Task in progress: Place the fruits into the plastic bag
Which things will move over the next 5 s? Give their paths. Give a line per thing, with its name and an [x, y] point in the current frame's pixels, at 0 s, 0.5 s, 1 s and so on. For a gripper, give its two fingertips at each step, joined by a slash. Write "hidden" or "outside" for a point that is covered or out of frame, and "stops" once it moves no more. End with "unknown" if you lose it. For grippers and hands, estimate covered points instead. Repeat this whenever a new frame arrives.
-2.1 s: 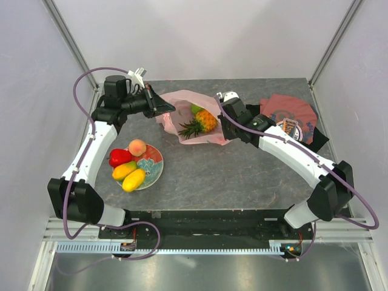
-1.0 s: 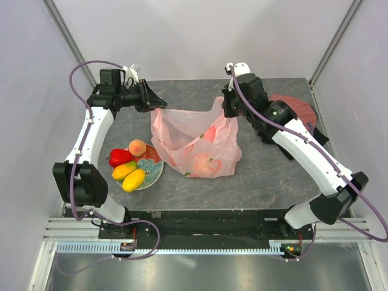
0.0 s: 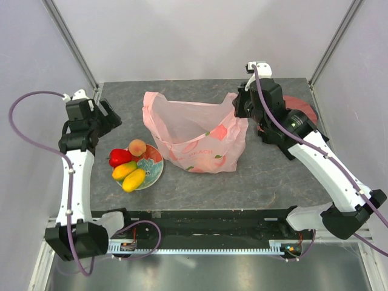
peach: [137, 147] [137, 147] [139, 149] [141, 151] [142, 149] [140, 141] [134, 131] [122, 104] [126, 83] [178, 86] [193, 114]
robot's left gripper: [102, 128]/[119, 118] [132, 139]/[148, 134] [131, 144]/[146, 139] [133, 152]/[148, 146] [136, 153]/[149, 148] [135, 142]/[148, 136] [123, 132]/[137, 125] [111, 107]/[126, 100] [103, 83]/[119, 76] [165, 85]/[181, 84] [189, 108]/[204, 111]
robot's right gripper: [235, 101]/[235, 101] [235, 104]/[235, 104] [234, 107]/[234, 107] [234, 110]/[234, 110] [237, 112]/[237, 112] stops

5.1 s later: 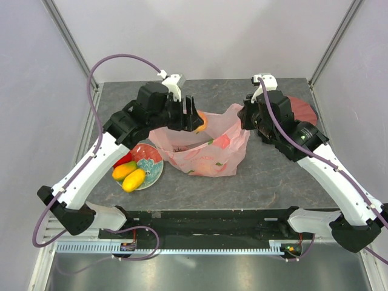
peach: [197, 121] [188, 141] [182, 153] [183, 156] [184, 159] [183, 161] stops
robot's left gripper: [188, 119]/[203, 121] [179, 136]/[194, 137] [177, 149]/[192, 150] [177, 152]/[195, 153] [179, 149]/[198, 151] [191, 126]/[209, 129] [167, 91]/[186, 90] [96, 114]/[116, 102] [91, 151]/[108, 137] [104, 157]/[117, 148] [108, 159]/[120, 151]

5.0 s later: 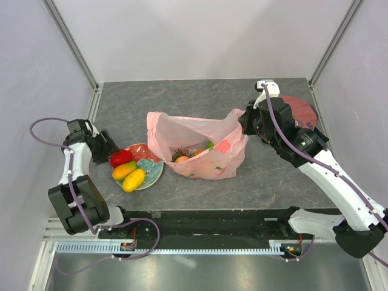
red bell pepper: [121, 158] [122, 158] [121, 158] [122, 150] [123, 134] [124, 114] [161, 81] [202, 127] [192, 140] [189, 151] [190, 156]
robot's left gripper: [108, 159]/[120, 151] [112, 158]/[121, 152] [112, 158]/[120, 152] [114, 154]/[122, 148] [112, 135]/[119, 129] [111, 117]/[118, 111] [151, 76]/[159, 75] [197, 119]/[205, 123] [182, 135]/[191, 138] [185, 150]/[194, 152] [186, 152]/[197, 156]

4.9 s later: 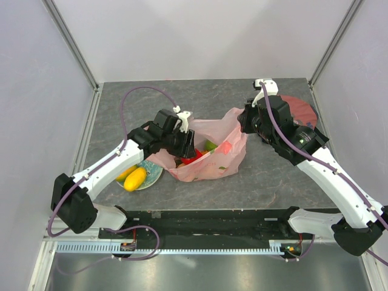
orange-green mango: [124, 170] [124, 170] [124, 170] [124, 170] [124, 170] [124, 170] [125, 170] [125, 170] [127, 168] [128, 166] [127, 156]
robot's left gripper: [187, 152]/[196, 155] [187, 147]/[201, 152] [198, 127]/[211, 132] [187, 92]/[202, 94] [136, 102]/[152, 95] [118, 145]/[133, 135] [110, 172]/[123, 156] [114, 182]/[123, 164] [116, 178]/[124, 162] [118, 175]/[124, 161] [116, 167]/[122, 155]

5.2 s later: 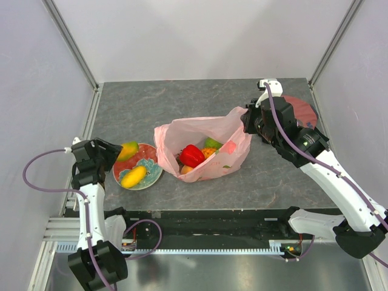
pink plastic bag: [201, 147] [201, 147] [201, 147] [205, 148] [209, 150] stops
peach: [188, 170] [188, 170] [188, 170] [193, 172] [200, 174] stops
orange-green mango: [126, 152] [128, 134] [145, 112] [192, 139] [210, 173] stops
yellow mango: [133, 176] [133, 176] [133, 176] [133, 176] [133, 176] [133, 176] [133, 176] [134, 176] [136, 173] [140, 168] [141, 165]
robot's left gripper: [114, 158]/[120, 147] [115, 140]/[121, 130] [121, 105]/[127, 100] [177, 96]/[180, 97] [182, 109]/[189, 110] [125, 123]/[138, 117] [127, 158]/[144, 151] [125, 173]/[145, 168] [127, 177]/[146, 173] [135, 172]/[152, 168] [134, 169]/[150, 162]

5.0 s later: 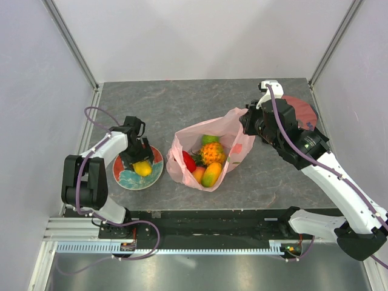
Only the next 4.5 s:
pink plastic bag: [209, 150] [209, 150] [209, 150] [209, 151] [207, 153] [207, 154] [207, 155] [207, 157] [207, 159] [206, 160]
red bell pepper: [187, 161] [187, 161] [187, 162] [186, 168] [184, 172] [185, 172] [186, 172] [186, 172] stops
yellow mango: [141, 165] [142, 159] [149, 144] [183, 112] [215, 140] [204, 155] [202, 165] [199, 170] [196, 175] [193, 180]
robot's left gripper: [134, 169]/[151, 163] [136, 165]/[148, 159] [139, 142]/[151, 136] [181, 98]/[192, 98] [216, 132]/[227, 137] [204, 147]/[217, 152] [197, 157]/[211, 163] [203, 153]/[219, 161] [176, 152]/[194, 157] [163, 174]/[180, 173]

